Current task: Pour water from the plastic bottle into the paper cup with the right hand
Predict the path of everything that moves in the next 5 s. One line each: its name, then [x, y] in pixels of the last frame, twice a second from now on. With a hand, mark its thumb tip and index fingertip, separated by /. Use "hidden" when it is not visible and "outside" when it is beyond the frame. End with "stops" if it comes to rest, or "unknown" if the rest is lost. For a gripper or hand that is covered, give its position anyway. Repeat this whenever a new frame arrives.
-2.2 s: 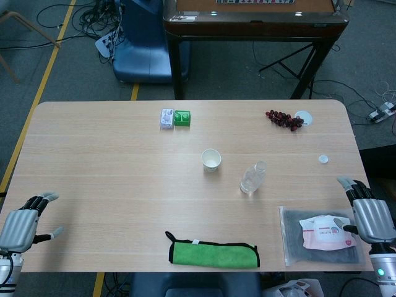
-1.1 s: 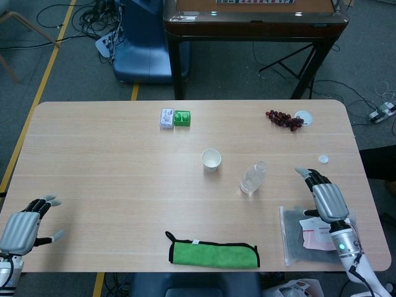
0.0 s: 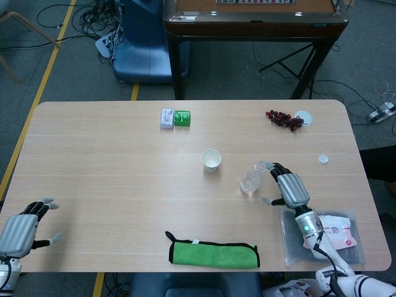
clear plastic bottle: [253, 178] [250, 178] [247, 179] [246, 181] [246, 178] [246, 170] [246, 158] [243, 149] [243, 147] stops
right robot hand: [262, 199]/[260, 162] [256, 195]/[252, 160] [250, 195]/[248, 164] [246, 195]/[247, 167] [245, 190]/[247, 164] [245, 181]/[247, 156] [247, 169]/[246, 145] [249, 158]/[245, 135] [250, 155]/[245, 135] [249, 155]/[242, 135] [249, 154]/[241, 134]

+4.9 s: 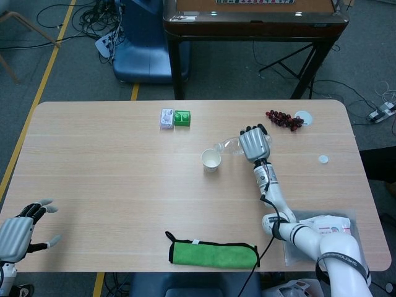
clear plastic bottle: [245, 145] [246, 144] [246, 143] [245, 143] [247, 142] [249, 142] [250, 143] [248, 147] [247, 150] [246, 157] [252, 166]
right robot hand: [249, 154]/[241, 134] [248, 153]/[240, 134] [247, 153]/[239, 134] [246, 153]/[237, 134] [247, 152]/[238, 133] [248, 152]/[239, 133] [249, 153]/[240, 134] [249, 158]/[242, 136] [251, 162]/[245, 139] [251, 169]/[247, 144] [251, 177]/[254, 152]

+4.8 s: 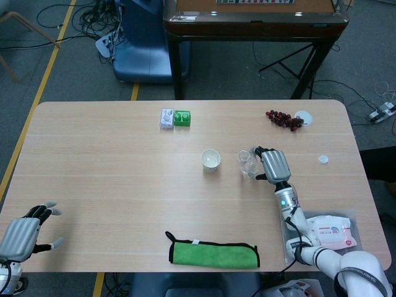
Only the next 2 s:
clear plastic bottle: [248, 163] [256, 169] stops
right robot hand: [248, 174]/[249, 150] [254, 181]/[259, 155] [256, 187]/[260, 158] [263, 193]/[267, 155] [296, 205]/[299, 163]

